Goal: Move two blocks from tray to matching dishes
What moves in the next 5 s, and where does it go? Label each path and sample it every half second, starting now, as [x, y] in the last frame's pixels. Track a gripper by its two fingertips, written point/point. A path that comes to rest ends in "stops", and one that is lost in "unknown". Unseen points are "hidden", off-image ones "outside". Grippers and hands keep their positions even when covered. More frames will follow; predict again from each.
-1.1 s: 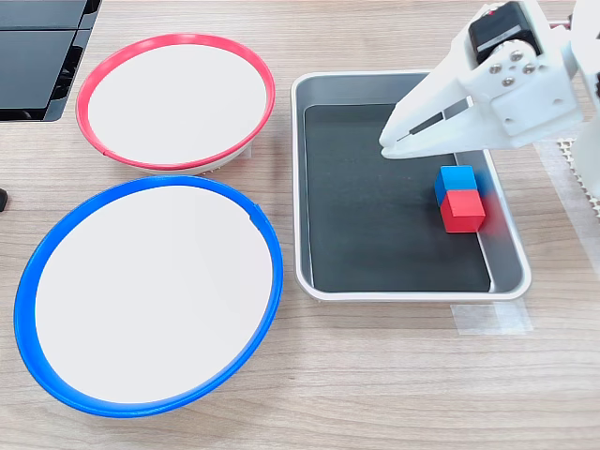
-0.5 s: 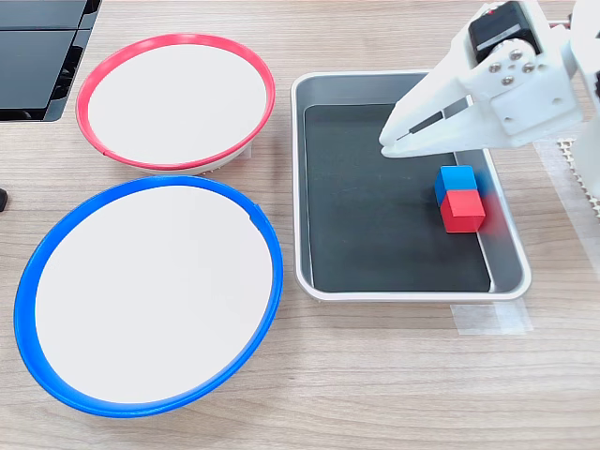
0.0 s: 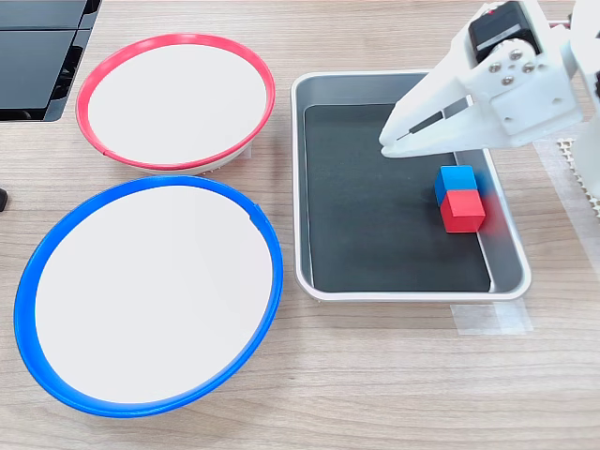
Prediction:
red cube: [462, 211] [462, 211] [461, 209] [458, 204] [447, 187] [447, 187] [446, 187] [435, 185] [342, 174] [199, 92] [187, 106]
blue cube: [456, 186] [456, 186] [455, 184] [452, 179] [444, 161] stops
white robot gripper: [381, 142]/[383, 153] [432, 164]/[436, 167] [463, 192]/[468, 188] [461, 228]/[467, 220] [417, 150]/[426, 139] [441, 172]/[399, 135] [470, 181]/[412, 152] [457, 188]/[418, 171] [352, 190]/[345, 163] [188, 99]/[207, 86] [281, 128]/[293, 108]

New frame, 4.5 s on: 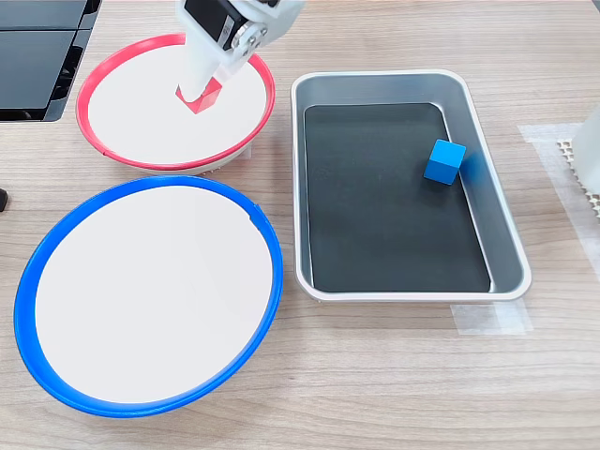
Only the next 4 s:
red cube: [199, 92] [187, 106] [175, 119] [165, 130] [165, 130] [165, 130] hidden [165, 130] [165, 130]
blue cube: [444, 161] [444, 161] [444, 161] [421, 167] [306, 197] [190, 227] [159, 274] [141, 296] [138, 301]
white robot gripper: [188, 99]/[207, 86] [281, 128]/[293, 108] [373, 157]/[379, 130] [421, 184]/[427, 154] [292, 207]/[319, 187] [163, 229]/[212, 221] [213, 215]/[252, 209] [346, 143]/[354, 152] [378, 138]/[381, 150]

